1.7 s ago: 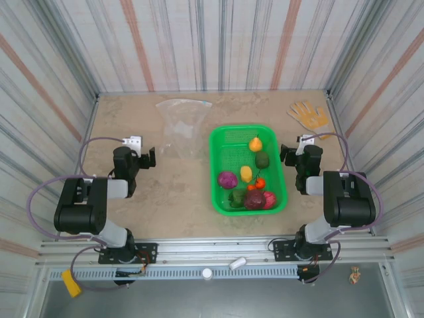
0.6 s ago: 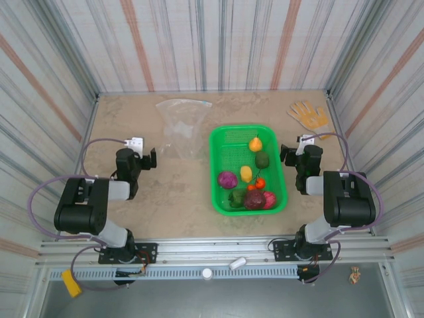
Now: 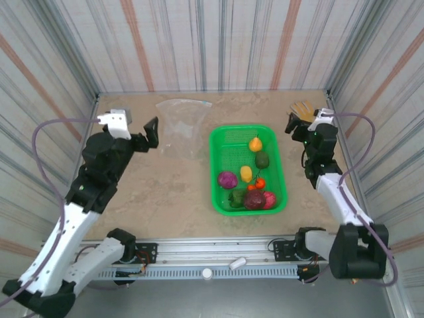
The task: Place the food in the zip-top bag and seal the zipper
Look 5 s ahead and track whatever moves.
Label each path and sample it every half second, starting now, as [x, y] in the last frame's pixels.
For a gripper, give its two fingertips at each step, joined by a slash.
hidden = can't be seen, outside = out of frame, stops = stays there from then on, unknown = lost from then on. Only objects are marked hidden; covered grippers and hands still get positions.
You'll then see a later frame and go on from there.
clear zip-top bag: [183, 128] [183, 128] [183, 128] [182, 133] [180, 137] [168, 152] [168, 159] [171, 163] stops
robot's left gripper: [127, 118]/[154, 119] [137, 183]/[161, 178] [152, 156]/[169, 143] [165, 124]/[180, 118] [177, 145]/[181, 145] [159, 155]/[159, 155] [165, 157]/[165, 157] [127, 148]/[152, 150] [142, 141]/[161, 130] [158, 145]/[170, 127] [162, 144]/[170, 131]
robot's right gripper: [292, 114]/[314, 120] [234, 143]/[257, 135] [239, 157]/[262, 155] [233, 166]/[256, 160] [229, 166]/[248, 159] [229, 167]/[246, 160] [234, 168]/[251, 160] [232, 168]/[250, 160] [232, 168]/[250, 159] [232, 170]/[251, 163] [231, 175]/[249, 167]

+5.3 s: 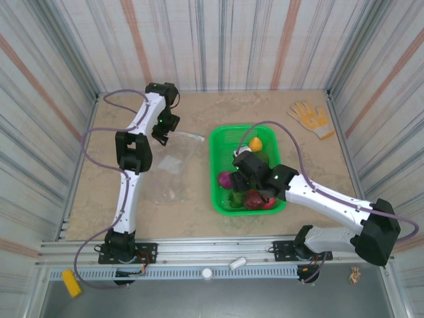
clear zip-top bag: [170, 165] [168, 161] [181, 132] [187, 143] [192, 146] [193, 148] [192, 146] [193, 143] [195, 144] [193, 145] [187, 148]
robot's left gripper: [164, 145]/[172, 132] [172, 141]/[172, 141] [189, 119]/[189, 119] [186, 146]/[186, 146] [189, 145]/[189, 145] [189, 143]/[189, 143] [194, 151]/[197, 151] [194, 151]/[203, 151] [191, 148]/[193, 148] [184, 146]/[185, 146] [174, 141]/[174, 141]
robot's right gripper: [232, 178]/[250, 170] [232, 178]/[250, 170] [226, 162]/[246, 156] [192, 162]/[209, 156] [199, 151]/[214, 147] [209, 148]/[210, 147] [211, 145]/[211, 145] [209, 144]/[209, 144] [208, 144]/[208, 144] [209, 144]/[209, 144] [215, 144]/[215, 144]

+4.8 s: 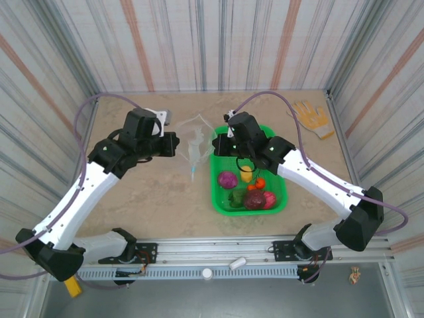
clear zip-top bag: [193, 146] [179, 151] [181, 153] [185, 149] [185, 147] [185, 147] [187, 150] [189, 150] stops
dark red cabbage: [254, 199] [254, 199] [254, 199] [254, 199] [253, 199] [250, 193] [231, 159] [211, 139] [211, 137] [205, 146] [180, 172]
robot's left gripper: [178, 141]/[178, 141] [170, 142]/[170, 142] [172, 149]/[172, 149] [182, 143]/[182, 143] [181, 140]/[181, 139] [180, 139]/[180, 139] [186, 141]/[187, 140] [193, 142]/[193, 142] [194, 141]/[194, 140] [194, 136]/[194, 136] [191, 133]/[191, 133]
robot's right gripper: [214, 143]/[214, 143] [203, 147]/[205, 146] [199, 147]/[213, 142] [240, 176]/[260, 175] [247, 199]/[268, 199] [246, 194]/[261, 196] [235, 161]/[251, 161] [202, 135]/[217, 134] [207, 137]/[224, 135] [197, 141]/[218, 134] [195, 138]/[213, 132]

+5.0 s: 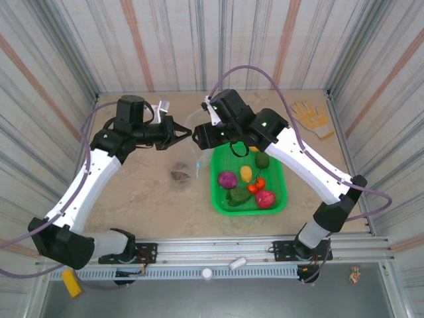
dark red cabbage: [180, 172] [185, 175] [185, 175] [185, 175] [185, 175] [185, 176] [185, 176] [185, 176] [185, 176] [183, 179] [185, 183]
purple cabbage: [227, 180] [227, 180] [227, 180] [228, 180] [228, 178] [219, 158] [208, 133] [192, 125] [196, 127] [191, 155] [187, 162]
robot's left gripper: [190, 133]/[191, 133] [182, 134]/[182, 134] [179, 135]/[179, 135] [178, 136]/[178, 136] [178, 137]/[178, 137] [178, 137]/[178, 137] [182, 137]/[182, 137] [184, 135]/[184, 135] [184, 134]/[185, 134] stops
robot's right gripper: [195, 138]/[213, 132] [229, 127]/[246, 126] [225, 165]/[242, 166] [219, 175]/[237, 176] [221, 178]/[235, 179] [229, 159]/[244, 162] [220, 121]/[235, 121] [187, 129]/[202, 126] [190, 130]/[208, 126] [192, 133]/[214, 127] [190, 133]/[211, 128]

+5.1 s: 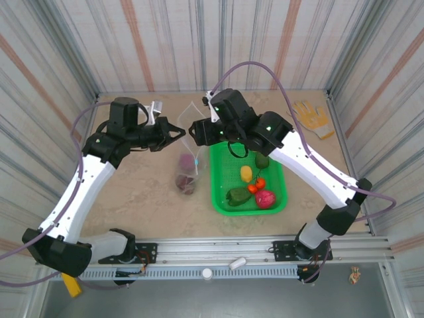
pinkish-red round fruit: [265, 199] [265, 199] [263, 199] [262, 200] [260, 196] [258, 186] [254, 170] [222, 139] [197, 131] [195, 137] [197, 153]
robot's left gripper: [184, 133]/[184, 133] [183, 135]/[183, 135] [182, 137]/[182, 136] [183, 138]/[183, 138] [183, 139]/[183, 139] [183, 141]/[183, 140] [183, 141]/[183, 141] [185, 141]/[185, 140] stops
robot's right gripper: [191, 132]/[211, 126] [222, 137]/[240, 135] [247, 180]/[266, 179] [254, 196]/[275, 194] [250, 198]/[269, 196] [250, 196]/[266, 194] [248, 165]/[264, 166] [217, 130]/[231, 131] [184, 122]/[197, 123] [191, 133]/[209, 130] [190, 135]/[212, 130]

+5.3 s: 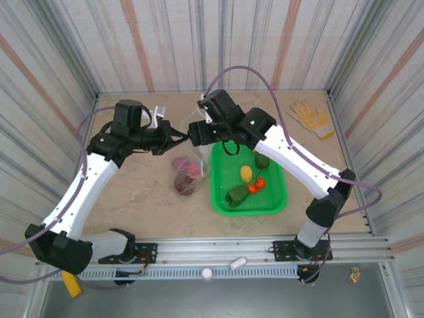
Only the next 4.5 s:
green bell pepper: [237, 195] [237, 195] [237, 195] [237, 196] [238, 196] [241, 191] [239, 161] [215, 127] [188, 125] [196, 134]
robot's right gripper: [190, 135]/[211, 130] [200, 124]/[221, 118] [231, 167]/[251, 163] [229, 194]/[252, 188] [227, 196]/[248, 191] [230, 191]/[249, 187] [233, 159]/[253, 156] [206, 121]/[223, 120] [182, 118]/[196, 124] [191, 127]/[208, 132]

